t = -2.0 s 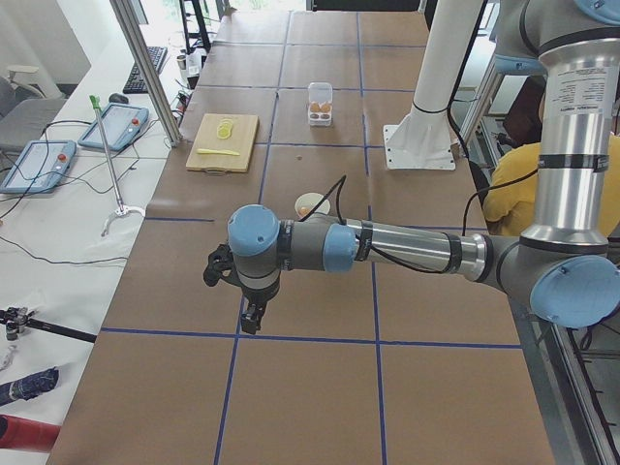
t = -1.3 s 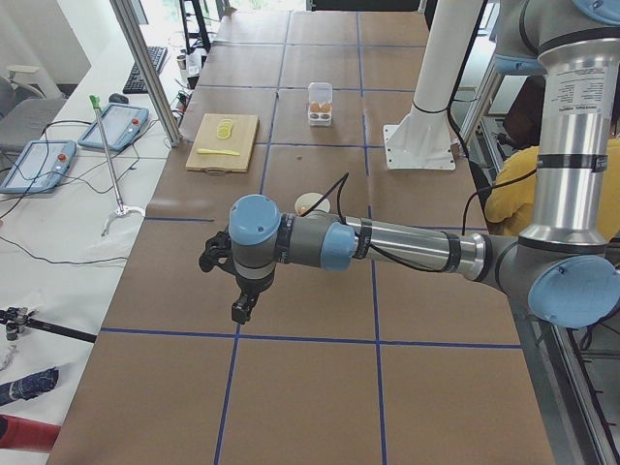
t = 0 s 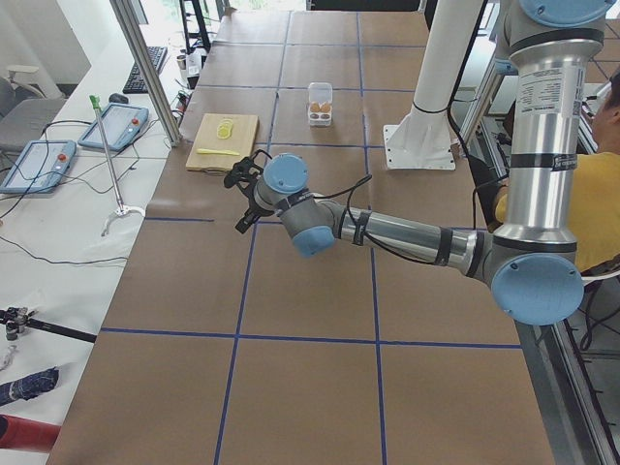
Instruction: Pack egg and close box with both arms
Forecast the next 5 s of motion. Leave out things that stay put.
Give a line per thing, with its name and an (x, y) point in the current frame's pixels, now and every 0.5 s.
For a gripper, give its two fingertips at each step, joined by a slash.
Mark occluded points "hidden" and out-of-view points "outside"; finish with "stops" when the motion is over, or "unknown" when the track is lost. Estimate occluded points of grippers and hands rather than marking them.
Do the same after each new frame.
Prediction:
robot's left gripper: (243, 227)/(264, 204) (266, 216)/(278, 193) (293, 204)/(301, 187) (300, 207)/(310, 194) (298, 212)/(308, 199) (299, 212)/(309, 199) (301, 211)/(311, 199) (303, 214)/(313, 203) stops

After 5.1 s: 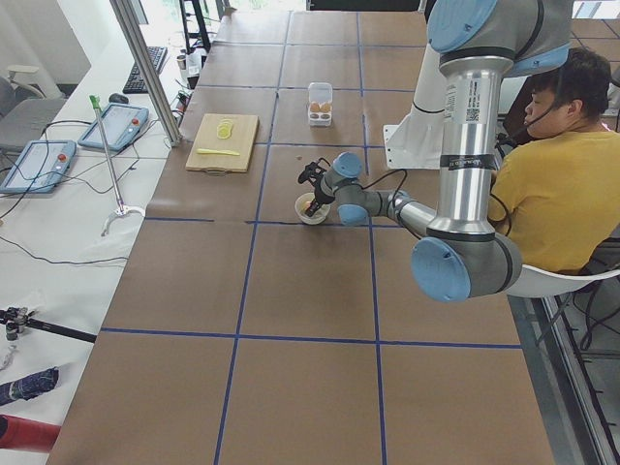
brown egg: (308, 205) (310, 206) (311, 207) (313, 207) (312, 205) (307, 201) (303, 198) (294, 162) (294, 124) (302, 117) (312, 115)
robot's left gripper: (307, 215)/(317, 204) (308, 214)/(317, 203) (310, 212)/(319, 203) (311, 210)/(320, 199) (310, 208)/(318, 198) (309, 206)/(316, 198) (296, 202)/(304, 194) (283, 153)/(292, 147) (288, 120)/(299, 115) (306, 107)/(316, 104) (315, 106)/(324, 103)

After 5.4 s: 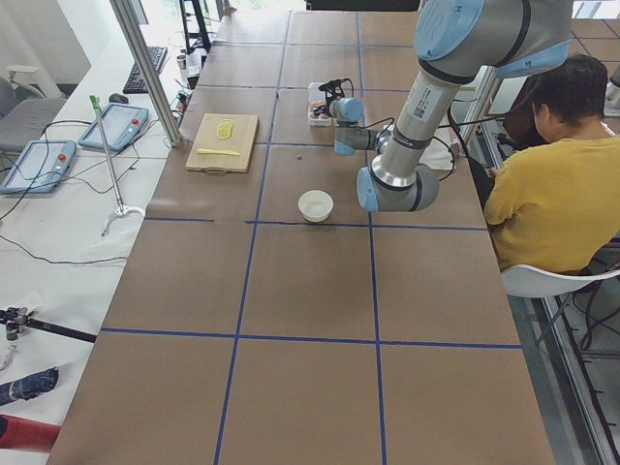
robot's left gripper: (317, 109)/(327, 106) (319, 109)/(328, 106) (318, 108)/(329, 104) (316, 108)/(331, 103) (309, 102)/(327, 94) (298, 113)/(314, 101) (261, 138)/(277, 126) (225, 220)/(237, 202) (203, 285)/(217, 259) (207, 297)/(222, 269) (208, 298)/(223, 269)
robot's right gripper: (308, 12)/(306, 3) (308, 12)/(306, 3) (308, 11)/(306, 3) (308, 12)/(306, 3) (308, 12)/(306, 3) (308, 11)/(306, 3) (308, 11)/(307, 5) (310, 20)/(310, 20) (314, 41)/(314, 41) (318, 76)/(318, 76) (316, 95)/(316, 95)

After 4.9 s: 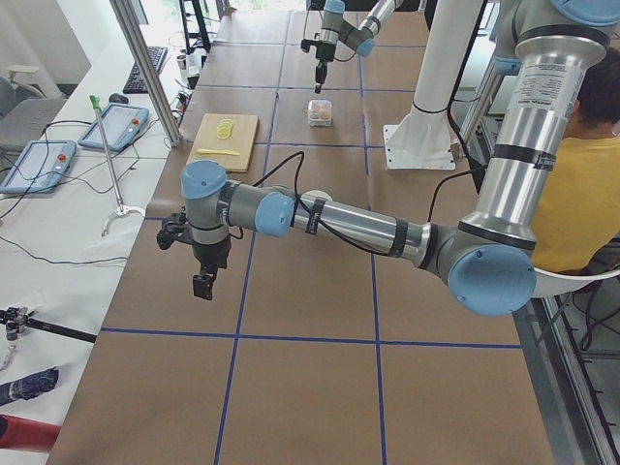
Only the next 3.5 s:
robot's left gripper: (208, 298)/(223, 269) (213, 302)/(227, 273) (238, 322)/(247, 290) (259, 341)/(262, 306) (260, 339)/(264, 303) (256, 334)/(260, 298) (255, 328)/(259, 293) (253, 324)/(259, 289)
robot's right gripper: (317, 95)/(317, 95) (305, 89)/(305, 89) (294, 64)/(294, 64) (291, 29)/(291, 29) (299, 14)/(298, 13) (312, 13)/(312, 8) (319, 13)/(318, 4) (319, 13)/(319, 4)

